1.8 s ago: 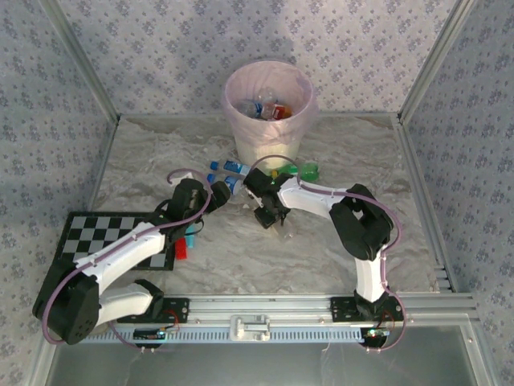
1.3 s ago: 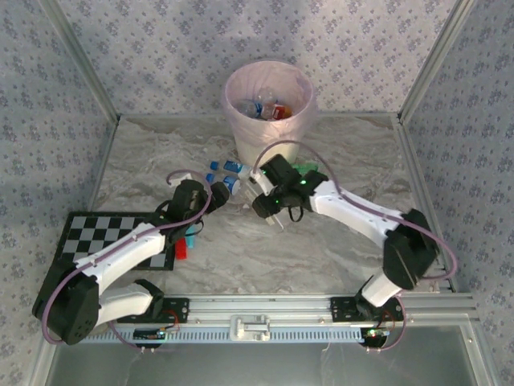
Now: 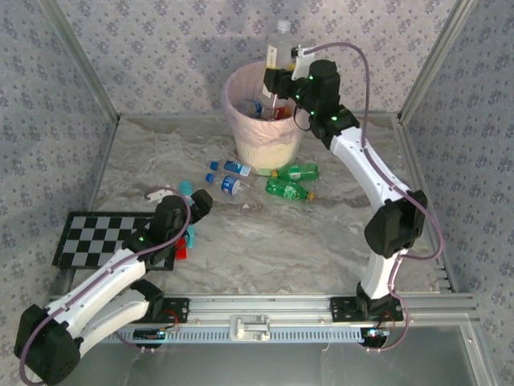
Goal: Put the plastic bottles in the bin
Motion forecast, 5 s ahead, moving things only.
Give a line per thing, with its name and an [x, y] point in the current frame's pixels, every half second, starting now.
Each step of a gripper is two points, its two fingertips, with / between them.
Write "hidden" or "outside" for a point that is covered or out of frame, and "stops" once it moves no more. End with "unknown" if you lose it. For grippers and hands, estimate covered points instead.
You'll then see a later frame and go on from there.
clear bottle with white cap: [276, 66] [263, 87] [262, 95] stops
clear bottle with dark blue label: [230, 186] [230, 186] [230, 186] [230, 186] [230, 186] [230, 186] [233, 193] [235, 201] [233, 200] [220, 178] [223, 136]
robot's left gripper: [184, 210]/[205, 195] [177, 214]/[197, 198] [177, 215]/[199, 199] [187, 210]/[210, 194] [202, 193]/[224, 176] [210, 196]/[230, 178] [213, 200]/[232, 182] [214, 201]/[227, 187] [212, 198]/[223, 187] [201, 170]/[214, 162] [204, 115]/[220, 113]
robot's right gripper: [268, 69]/[281, 67] [256, 88]/[272, 87] [258, 85]/[287, 83] [276, 139]/[306, 134] [293, 178]/[322, 178] [295, 184]/[323, 186] [297, 184]/[325, 186] [297, 184]/[325, 186] [297, 185]/[325, 188] [294, 187]/[322, 190] [292, 188]/[320, 190]

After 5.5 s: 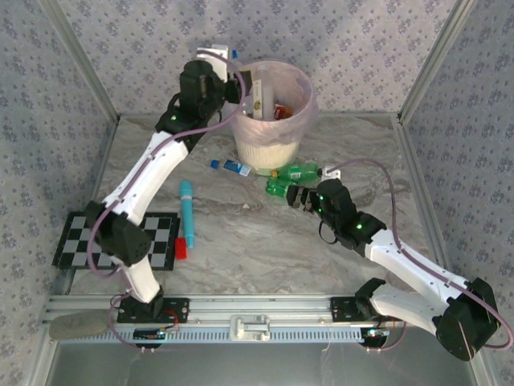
clear bottle with dark blue label: [241, 87] [253, 97] [249, 107] [245, 106] stops
green bottle with yellow cap: [289, 190] [289, 190] [289, 190] [289, 190] [289, 190] [287, 192] [280, 197] [274, 202] [274, 174] [278, 126] [280, 96]
robot's left gripper: [228, 70]/[245, 72] [241, 76]/[264, 80] [231, 83]/[259, 86] [202, 141]/[229, 138] [196, 199]/[219, 187] [199, 201]/[221, 189] [200, 203]/[222, 190] [200, 203]/[222, 190] [194, 204]/[216, 190] [189, 208]/[211, 193] [188, 208]/[209, 192]
robot's right gripper: [293, 187]/[321, 190] [292, 189]/[321, 191] [291, 193]/[319, 193] [279, 193]/[307, 187] [274, 195]/[299, 184] [270, 201]/[293, 188] [266, 209]/[284, 196] [267, 207]/[280, 197] [254, 199]/[266, 188] [263, 146]/[278, 135] [268, 92]/[285, 85]

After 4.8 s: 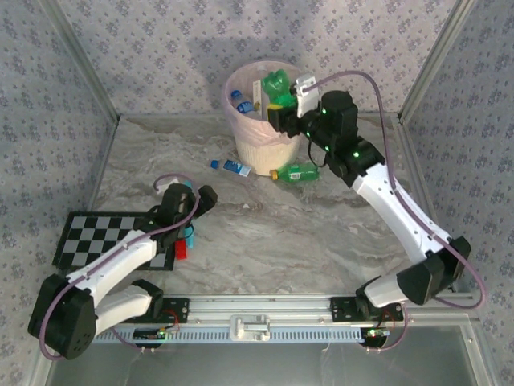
green bottle with yellow cap: [280, 96] hidden hidden hidden hidden hidden [286, 111] stops
robot's left gripper: [189, 208]/[210, 193] [186, 209]/[208, 194] [185, 211]/[206, 196] [187, 211]/[209, 195] [203, 190]/[221, 170] [221, 179]/[237, 159] [224, 182]/[239, 162] [224, 185]/[238, 164] [219, 187]/[233, 169] [223, 185]/[235, 168] [225, 181]/[233, 170]
robot's right gripper: [271, 106]/[288, 98] [264, 88]/[281, 84] [257, 90]/[285, 86] [270, 101]/[299, 95] [278, 165]/[307, 158] [294, 188]/[322, 187] [296, 187]/[325, 187] stops

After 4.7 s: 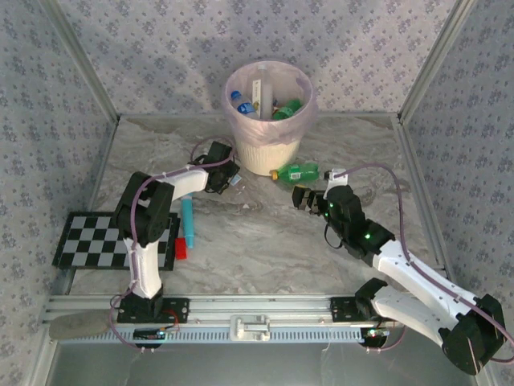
slim water bottle with blue cap: [228, 174] [225, 170] [210, 146] [208, 96] [247, 76] [272, 95] [278, 97] [285, 98] stops
robot's left gripper: [224, 184]/[233, 171] [221, 176]/[229, 166] [202, 146]/[212, 138] [207, 102]/[218, 98] [245, 78]/[256, 77] [256, 98]/[277, 100] [244, 98]/[271, 100] [206, 148]/[233, 144] [200, 207]/[223, 199] [185, 209]/[208, 198] [177, 212]/[201, 200]
robot's right gripper: [299, 187]/[327, 187] [300, 187]/[329, 188] [298, 190]/[326, 191] [295, 191]/[323, 193] [295, 192]/[323, 194] [297, 193]/[325, 195] [300, 195]/[327, 199] [311, 188]/[335, 201] [301, 166]/[320, 185] [297, 162]/[310, 184] [299, 166]/[308, 184]

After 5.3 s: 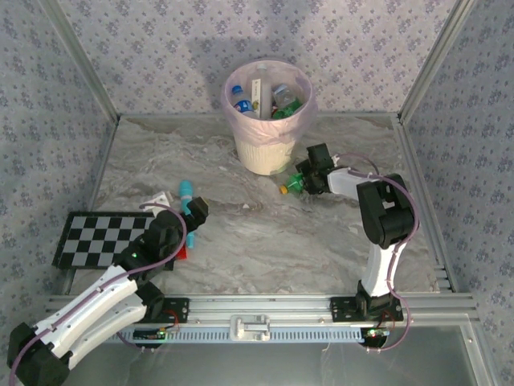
green bottle with yellow cap: [302, 181] [312, 177] [307, 114] [287, 89] [261, 91] [260, 99] stops
robot's left gripper: [176, 212]/[199, 200] [161, 214]/[184, 198] [169, 219]/[192, 204] [179, 218]/[201, 204] [177, 219]/[198, 205] [177, 220]/[198, 205] [159, 206]/[184, 193] [134, 203]/[159, 186] [126, 198]/[154, 185] [140, 189]/[168, 184] [137, 190]/[165, 186]
robot's right gripper: [301, 170]/[308, 183] [309, 166]/[318, 176] [311, 110]/[323, 117] [274, 69]/[286, 73] [251, 79]/[269, 83] [247, 78]/[276, 82] [278, 106]/[309, 108] [336, 178]/[365, 184] [357, 188]/[385, 197] [347, 180]/[375, 184] [348, 184]/[376, 188]

